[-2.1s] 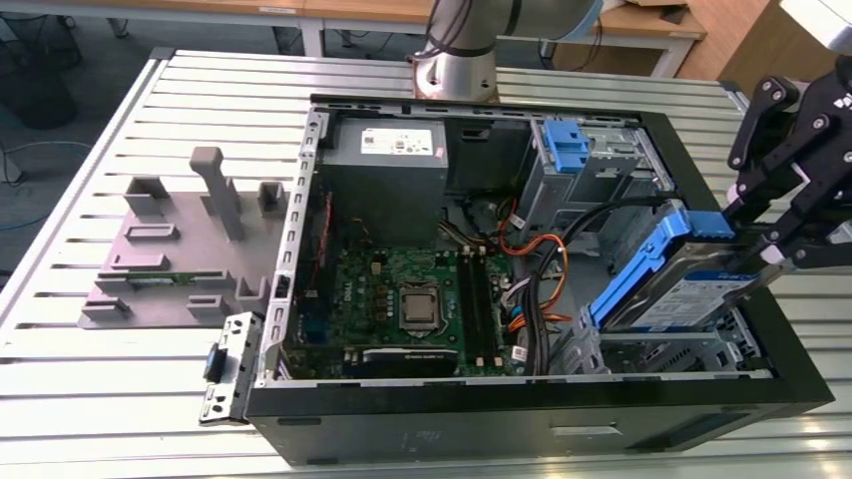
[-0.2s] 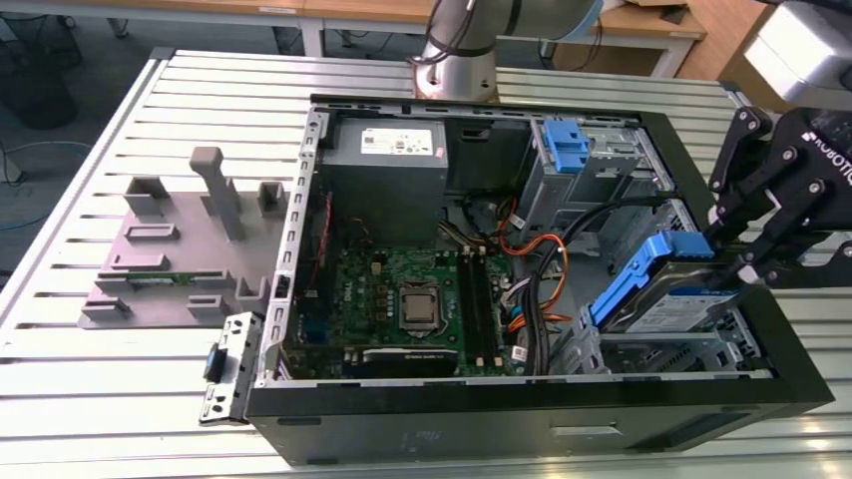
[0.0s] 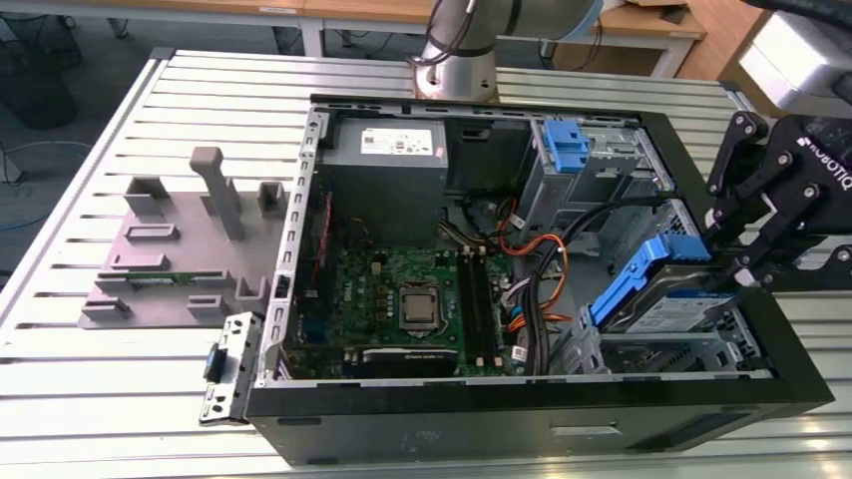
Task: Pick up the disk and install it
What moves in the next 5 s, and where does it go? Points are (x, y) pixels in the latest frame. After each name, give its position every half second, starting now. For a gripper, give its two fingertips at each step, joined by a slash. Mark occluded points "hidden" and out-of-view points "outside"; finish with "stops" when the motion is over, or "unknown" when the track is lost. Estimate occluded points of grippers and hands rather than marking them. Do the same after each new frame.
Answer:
hard drive in blue caddy: (663, 293) (659, 297) (655, 301) (650, 306) (647, 309) (644, 313) (640, 317) (626, 332) stops
black robot gripper: (703, 289)/(692, 262) (696, 293)/(687, 267) (689, 299)/(679, 273) (680, 306)/(671, 281) (676, 310)/(667, 285) (671, 314)/(662, 290) (670, 316)/(660, 289) (672, 320)/(657, 279) (674, 322)/(656, 276) stops

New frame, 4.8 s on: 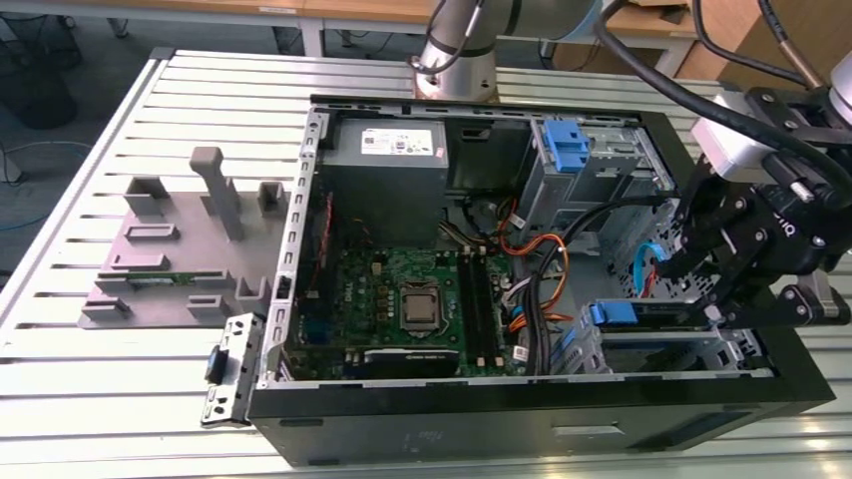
black robot gripper: (680, 321)/(659, 273) (680, 321)/(659, 273) (680, 320)/(659, 272) (680, 319)/(659, 271) (677, 314)/(657, 268) (676, 313)/(656, 267) (676, 313)/(656, 267) (676, 313)/(656, 267) (676, 311)/(656, 266) (675, 307)/(656, 262) (675, 304)/(656, 258)

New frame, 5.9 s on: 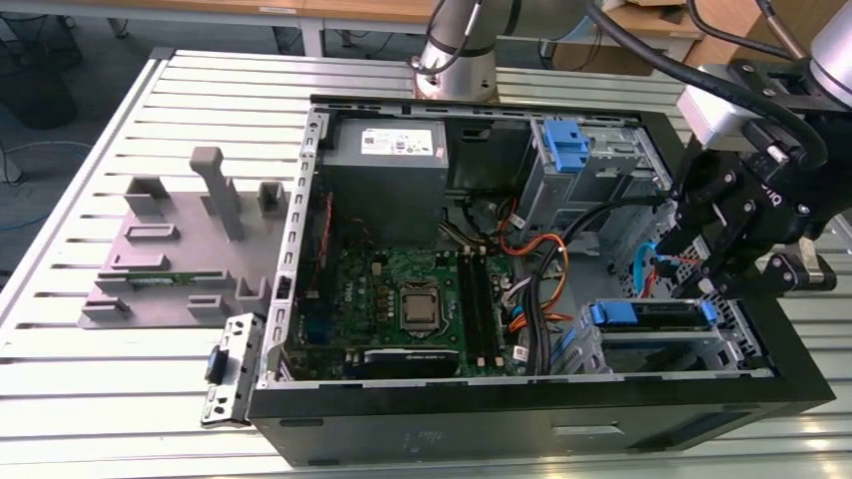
black robot gripper: (674, 297)/(655, 251) (674, 297)/(655, 251) (673, 300)/(654, 254) (672, 301)/(653, 256) (671, 302)/(652, 258) (667, 299)/(653, 264) (664, 296)/(654, 271) (660, 294)/(654, 277) (657, 292)/(655, 282) stops

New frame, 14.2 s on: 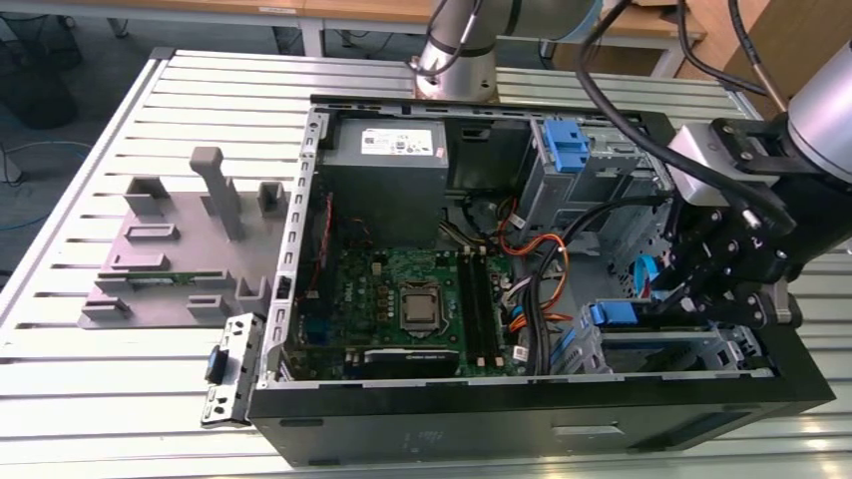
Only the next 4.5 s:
black robot gripper: (658, 313)/(651, 287) (661, 311)/(655, 285) (666, 309)/(659, 284) (670, 309)/(663, 282) (671, 308)/(664, 281) (671, 307)/(665, 280) stops

